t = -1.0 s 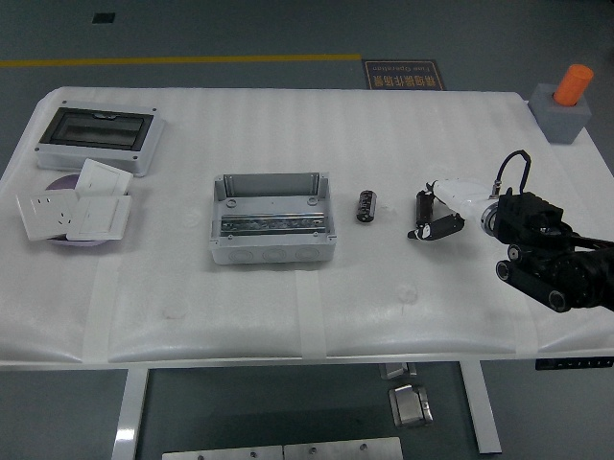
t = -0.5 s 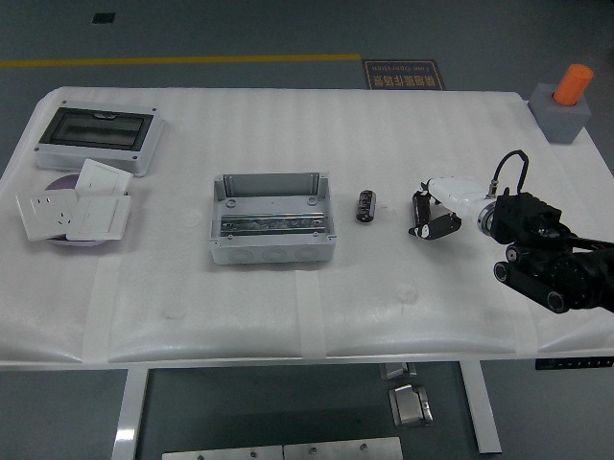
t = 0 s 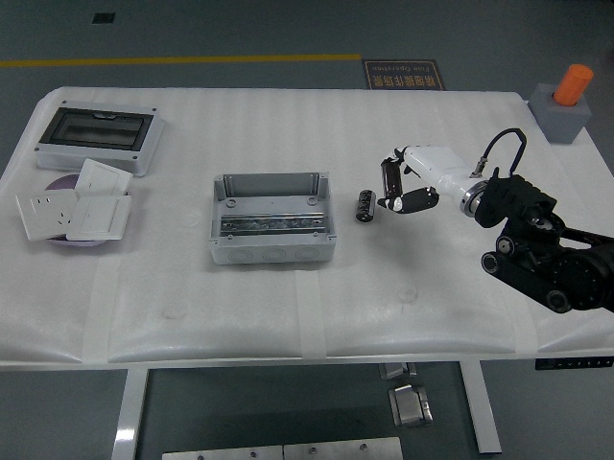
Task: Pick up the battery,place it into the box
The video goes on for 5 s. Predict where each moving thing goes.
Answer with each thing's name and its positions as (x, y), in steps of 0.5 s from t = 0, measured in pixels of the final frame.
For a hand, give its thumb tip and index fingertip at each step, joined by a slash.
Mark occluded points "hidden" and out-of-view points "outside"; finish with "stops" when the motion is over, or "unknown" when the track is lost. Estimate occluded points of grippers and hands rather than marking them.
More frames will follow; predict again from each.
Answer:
dark brown cylindrical battery: (391, 180) (295, 174) (279, 195) (286, 233) stops
white and black robot hand: (378, 202)/(386, 160) (278, 196)/(285, 153) (268, 206)/(278, 159) (313, 201)/(333, 141) (346, 211)/(366, 156) (346, 221)/(365, 169) (345, 228)/(363, 176) (344, 229)/(362, 186) (344, 229)/(363, 194) (353, 229)/(372, 196) (352, 234)/(366, 197)

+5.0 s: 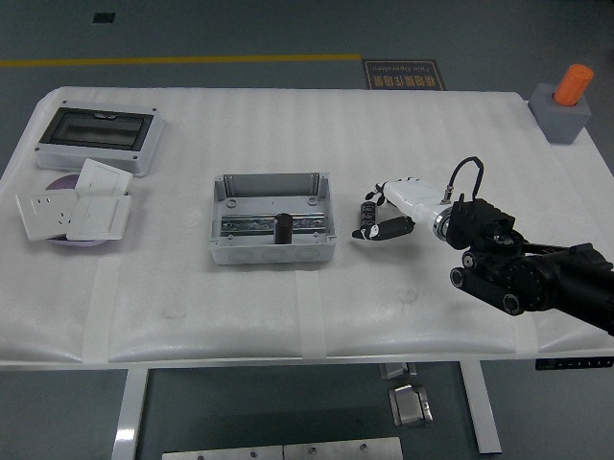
black labelled cylindrical battery: (367, 217) (367, 217) (368, 214) (368, 202) (349, 170) (307, 179) (313, 204) (320, 211) stops
white and black robot hand: (352, 234)/(366, 197) (361, 233)/(367, 193) (371, 229)/(368, 193) (372, 217)/(367, 185) (352, 186)/(348, 150) (309, 197)/(305, 159) (290, 210)/(301, 157) (358, 173)/(381, 115) (433, 130)/(468, 77) (471, 114)/(512, 65) (486, 108)/(525, 63)

